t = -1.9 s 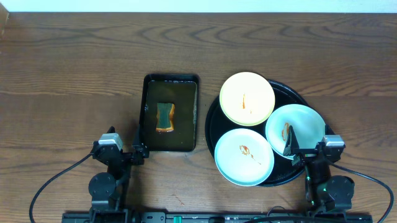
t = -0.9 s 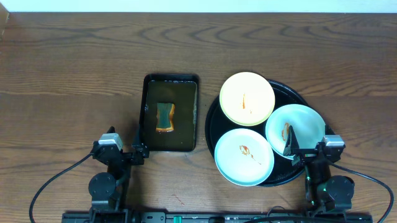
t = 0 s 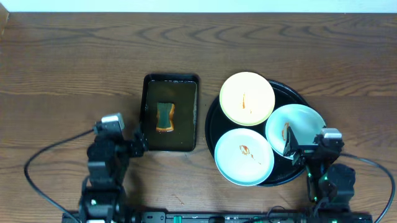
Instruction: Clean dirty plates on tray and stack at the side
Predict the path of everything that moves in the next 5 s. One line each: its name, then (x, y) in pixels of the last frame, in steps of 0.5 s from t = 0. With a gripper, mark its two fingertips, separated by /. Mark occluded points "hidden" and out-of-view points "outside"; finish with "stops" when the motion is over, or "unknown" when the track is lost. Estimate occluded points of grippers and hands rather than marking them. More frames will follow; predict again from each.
green and orange sponge: (165, 117) (165, 117) (165, 117) (165, 117) (166, 117) (167, 110) (168, 109) (167, 113) (168, 104) (175, 102) (191, 95)
yellow plate: (247, 98) (247, 98) (247, 98) (247, 98) (247, 98) (247, 98) (247, 98) (247, 98) (247, 98) (245, 99) (236, 104)
robot's left gripper: (116, 125)/(141, 123) (115, 126)/(141, 123) (121, 107)/(146, 104) (153, 112)/(171, 112) (158, 115)/(170, 115) (166, 115)/(167, 115) (167, 110)/(168, 110) (166, 110)/(167, 110) (165, 103)/(166, 103) (172, 101)/(174, 101) (190, 98)/(191, 99)
robot's right gripper: (290, 128)/(323, 128) (283, 117)/(315, 118) (278, 107)/(309, 107) (278, 106)/(309, 106) (278, 106)/(309, 106) (278, 107)/(309, 107) (278, 107)/(309, 107) (276, 95)/(301, 93) (270, 92)/(288, 91) (264, 97)/(269, 97) (259, 102)/(259, 102)

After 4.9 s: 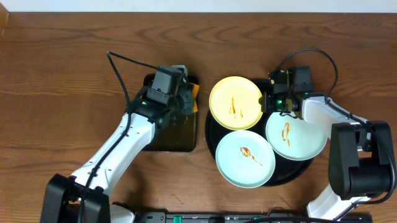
green and orange sponge: (189, 97) (190, 91) (184, 87) (183, 95) (189, 121) (193, 115) (196, 108) (226, 81) (246, 105) (241, 106) (225, 105)
robot's left gripper: (187, 97)/(188, 97) (181, 81)/(182, 81) (176, 77)/(177, 77) (174, 100)/(175, 100) (188, 119)/(189, 119) (195, 120)/(196, 120) (193, 111)/(194, 111) (224, 79)/(225, 79) (251, 109)/(252, 110) (238, 105)/(239, 105) (221, 105)/(222, 105)

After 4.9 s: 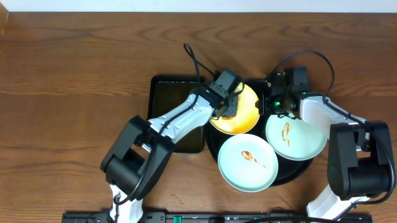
green and orange sponge: (231, 107) (200, 100) (188, 99) (180, 100) (174, 100) stops
yellow plate: (234, 108) (233, 107) (237, 104) (242, 100) (248, 96) (259, 87) (292, 84) (364, 103) (355, 110) stops
pale green plate: (296, 132) (296, 132) (296, 132) (296, 132) (296, 132) (296, 132) (296, 132) (296, 132) (296, 132) (296, 124) (296, 115)
robot's left gripper: (226, 105)/(227, 105) (202, 96)/(203, 96) (171, 97)/(172, 97) stops
robot's right gripper: (258, 104)/(258, 104) (257, 103)/(259, 103) (257, 101)/(257, 101) (280, 83)/(280, 83) (268, 80)/(268, 80) (272, 76)/(272, 76) (330, 80)/(330, 80) (394, 121)/(394, 121) (361, 113)/(370, 123) (321, 131)/(334, 140) (323, 139)/(324, 141)

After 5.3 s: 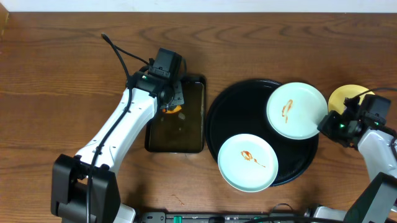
green and orange sponge: (174, 100) (202, 104) (231, 107) (259, 110) (257, 102) (254, 96) (252, 103) (249, 110) (234, 110) (180, 102) (177, 102)
pale green plate: (297, 110) (285, 110) (274, 109) (263, 109) (262, 110) (260, 112) (258, 115) (257, 118) stops
light blue plate: (247, 162) (247, 162) (247, 162) (247, 162) (247, 164) (248, 166) (250, 170) (252, 173) (255, 175) stops
robot's left gripper: (168, 97)/(170, 97) (204, 92)/(205, 92) (250, 103)/(251, 104) (258, 109)/(259, 109) (247, 106)/(248, 106) (254, 93)/(255, 93) (259, 98)/(260, 99) (246, 110)/(247, 110) (232, 107)/(233, 107) (177, 99)/(178, 99) (174, 99)/(175, 99)
robot's right gripper: (320, 124)/(320, 124) (293, 114)/(293, 114) (289, 115)/(289, 115) (289, 116)/(289, 116) (289, 119)/(289, 119) (287, 119)/(287, 119) (287, 120)/(287, 120) (288, 121)/(288, 121) (284, 119)/(291, 123) (279, 127)/(286, 130) (279, 127)/(279, 127)

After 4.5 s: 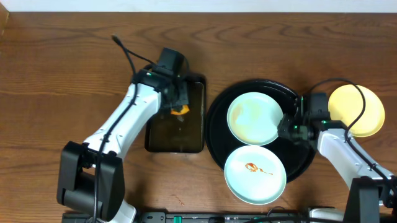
pale green plate: (255, 119) (254, 119) (262, 105) (268, 95) (270, 86) (298, 86) (339, 95) (356, 105) stops
light blue plate: (255, 175) (257, 175) (259, 175) (260, 175) (260, 175) (260, 175) (260, 175) (260, 175) (260, 175) (257, 160) (256, 132)
robot's right gripper: (279, 127)/(286, 130) (279, 127)/(279, 127) (284, 108)/(284, 108) (298, 85)/(298, 85) (288, 77)/(288, 77) (317, 88)/(317, 88) (382, 110)/(382, 110) (358, 111)/(366, 120) (283, 143)/(298, 152) (279, 159)/(285, 162) (282, 142)/(282, 142)

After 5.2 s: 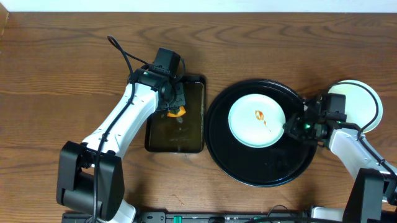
green and orange sponge: (177, 103) (195, 102) (238, 104) (263, 114) (270, 124) (262, 123) (238, 113) (227, 111) (229, 107) (240, 124) (226, 108)
robot's left gripper: (173, 101)/(174, 101) (194, 99)/(196, 100) (236, 101)/(237, 101) (267, 115)/(268, 115) (272, 126)/(273, 126) (262, 123)/(263, 123) (234, 115)/(235, 115) (191, 101)/(192, 101) (226, 105)/(226, 105) (236, 121)/(237, 121) (221, 102)/(222, 102)
robot's right gripper: (285, 126)/(285, 126) (278, 125)/(280, 127) (280, 130)/(280, 130) stops

